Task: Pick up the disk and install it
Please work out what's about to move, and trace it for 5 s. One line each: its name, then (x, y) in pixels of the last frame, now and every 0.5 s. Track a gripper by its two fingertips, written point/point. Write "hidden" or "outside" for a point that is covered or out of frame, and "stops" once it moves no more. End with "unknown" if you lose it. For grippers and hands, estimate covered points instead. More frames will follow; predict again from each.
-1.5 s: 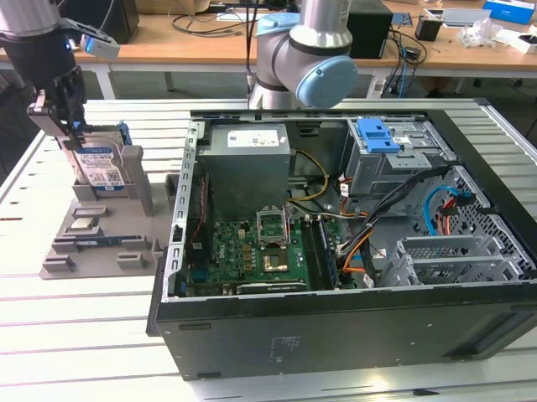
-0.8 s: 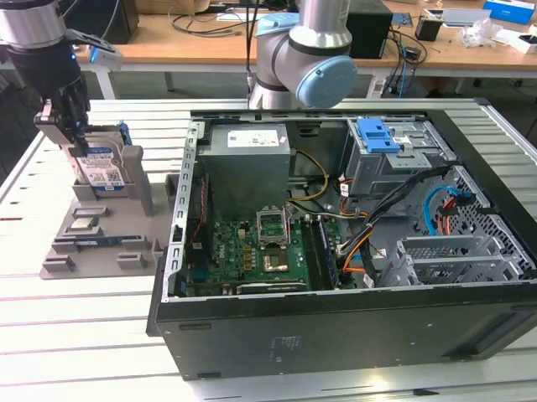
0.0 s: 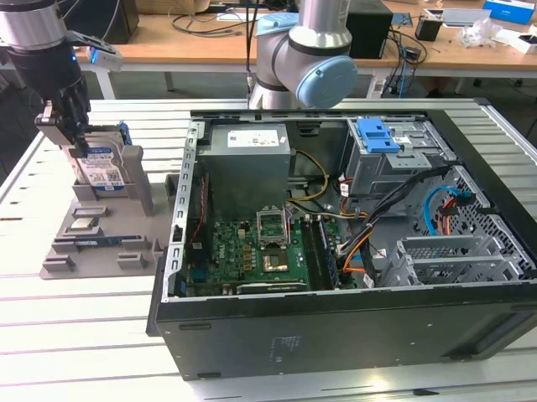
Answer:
hard disk in blue caddy: (100, 161) (100, 161) (100, 161) (100, 161) (100, 161) (98, 153) (96, 144) (94, 136) (91, 128) (90, 122) (88, 116)
black two-finger gripper: (79, 157)/(84, 144) (79, 157)/(84, 145) (79, 157)/(83, 146) (79, 157)/(83, 147) (80, 157)/(83, 148) (77, 147)/(80, 139) (73, 138)/(77, 130) (70, 128)/(74, 121) (67, 119)/(71, 111) (65, 113)/(68, 106) (62, 107)/(66, 100)

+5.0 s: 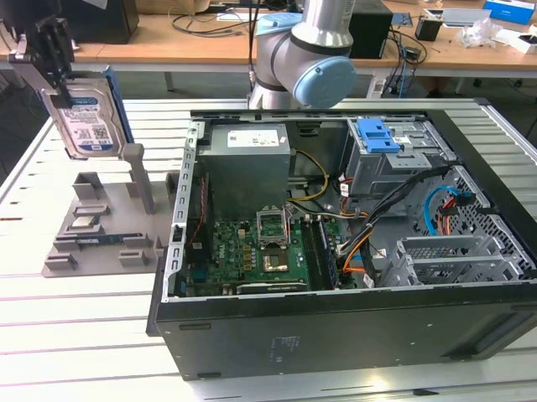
hard disk in blue caddy: (88, 116) (86, 110) (85, 104) (82, 97) (79, 89) (77, 83) (74, 77) (72, 70) (68, 63) (65, 55) (63, 47)
black two-finger gripper: (62, 107)/(66, 100) (60, 101)/(64, 94) (57, 95)/(61, 88) (54, 87)/(58, 81) (51, 80)/(55, 73) (48, 73)/(52, 66) (45, 66)/(49, 60) (42, 59)/(46, 53) (38, 51)/(43, 44) (34, 42)/(39, 35) (30, 32)/(35, 26)

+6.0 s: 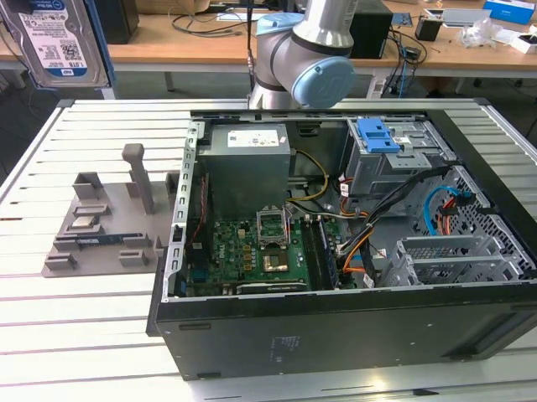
hard disk in blue caddy: (57, 31) (64, 31) (71, 31) (79, 31) (93, 31) (106, 31) (118, 30) (131, 30) (144, 30) (158, 30) (169, 30)
black two-finger gripper: (23, 13)/(28, 8) (30, 13)/(35, 8) (38, 13)/(43, 8) (46, 13)/(51, 8) (61, 13)/(66, 8) (76, 13)/(81, 8) (91, 13)/(94, 8) (105, 13)/(108, 8) (119, 13)/(122, 8) (133, 13)/(136, 8) (145, 13)/(148, 8)

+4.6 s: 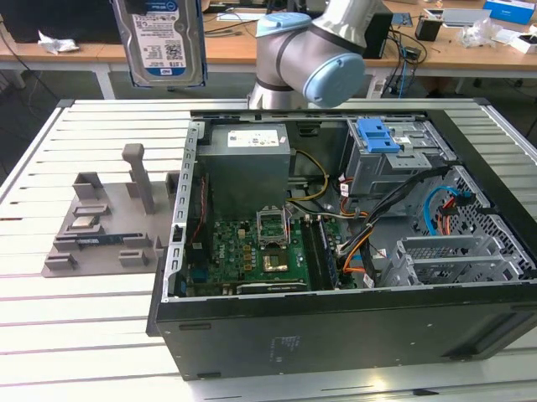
hard disk in blue caddy: (160, 30) (171, 30) (181, 30) (191, 30) (200, 31) (207, 31) (209, 32) (211, 32) (215, 34) (220, 35) (225, 37)
black two-finger gripper: (136, 13)/(138, 8) (147, 13)/(150, 8) (159, 13)/(162, 8) (170, 14)/(172, 8) (180, 15)/(182, 9) (187, 15)/(189, 9) (190, 15)/(191, 10) (192, 16)/(194, 10) (196, 17)/(198, 11) (201, 19)/(203, 13) (206, 21)/(207, 15)

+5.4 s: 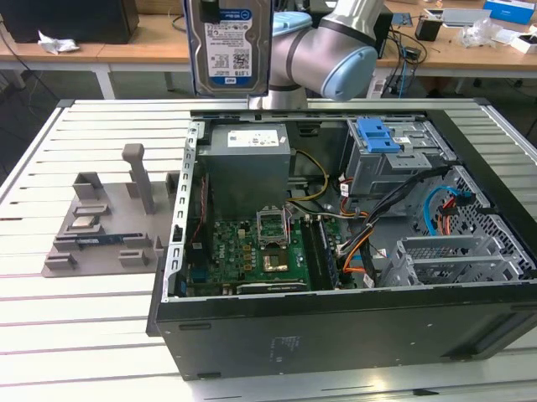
hard disk in blue caddy: (229, 39) (233, 43) (237, 46) (242, 49) (246, 53) (250, 56) (253, 59) (258, 62) (263, 65) (268, 68) (275, 74)
black two-finger gripper: (211, 23)/(211, 16) (214, 26)/(216, 20) (219, 31)/(220, 24) (222, 34)/(223, 27) (227, 38)/(228, 30) (231, 41)/(232, 33) (234, 44)/(235, 36) (239, 46)/(239, 39) (244, 49)/(244, 42) (248, 52)/(248, 44) (256, 59)/(255, 51)

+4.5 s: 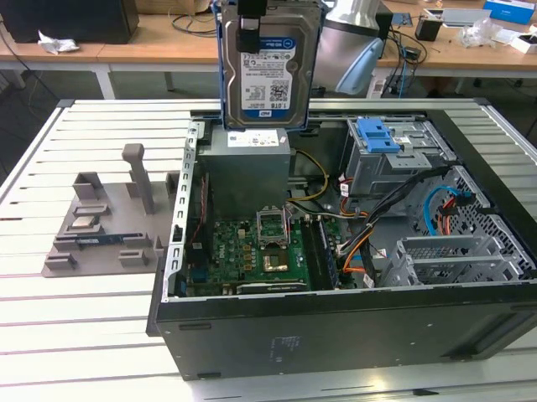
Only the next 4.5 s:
hard disk in blue caddy: (268, 68) (275, 74) (282, 80) (289, 86) (296, 93) (305, 102) (315, 113) (326, 122) (339, 128) (352, 133)
black two-finger gripper: (248, 52)/(248, 44) (256, 59)/(255, 51) (263, 65)/(262, 57) (270, 72)/(269, 64) (277, 79)/(276, 70) (286, 89)/(285, 79) (296, 100)/(295, 90) (306, 110)/(305, 99) (320, 116)/(318, 105) (334, 122)/(331, 110)

